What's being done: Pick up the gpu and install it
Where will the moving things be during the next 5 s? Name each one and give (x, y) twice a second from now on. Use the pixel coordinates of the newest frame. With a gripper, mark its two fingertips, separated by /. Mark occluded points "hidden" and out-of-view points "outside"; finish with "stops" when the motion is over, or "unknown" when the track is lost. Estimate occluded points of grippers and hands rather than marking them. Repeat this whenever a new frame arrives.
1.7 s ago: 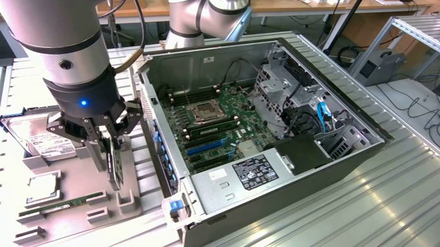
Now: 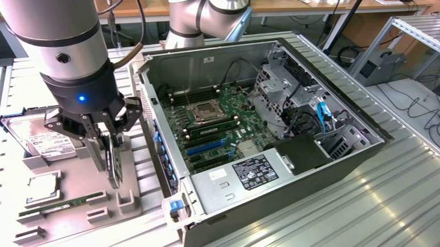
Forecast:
graphics card: (114, 161) (114, 160) (114, 159) (113, 158) (113, 158) (112, 157) (112, 156) (112, 155) stops
black two-finger gripper: (104, 150)/(117, 147) (103, 149)/(116, 146) (103, 148)/(116, 145) (102, 147)/(116, 145) (102, 146)/(116, 144) (101, 145)/(115, 143) (101, 144)/(115, 142) (101, 143)/(114, 141) stops

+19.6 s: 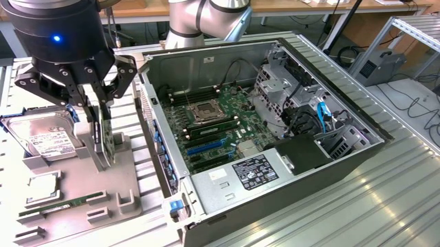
graphics card: (104, 135) (104, 134) (104, 134) (103, 133) (103, 132) (103, 132) (102, 131) (102, 131) (102, 129) (100, 124) (98, 120)
black two-finger gripper: (92, 121)/(107, 119) (91, 121)/(107, 119) (91, 120)/(107, 118) (91, 120)/(106, 117) (91, 119)/(106, 116) (91, 118)/(106, 115) (90, 117)/(105, 115) (90, 117)/(105, 114) (90, 116)/(105, 113) (87, 110)/(103, 107) (85, 105)/(101, 102)

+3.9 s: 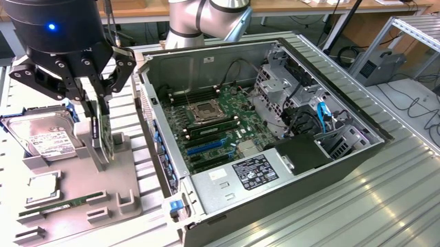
graphics card: (102, 130) (101, 125) (99, 121) (97, 116) (96, 114) (95, 113) (95, 112) (95, 111) stops
black two-finger gripper: (90, 117)/(105, 114) (88, 111)/(103, 109) (85, 106)/(102, 103) (83, 101)/(100, 98) (82, 99)/(99, 96) (82, 98)/(99, 95) (81, 97)/(98, 94) (81, 96)/(98, 93) stops

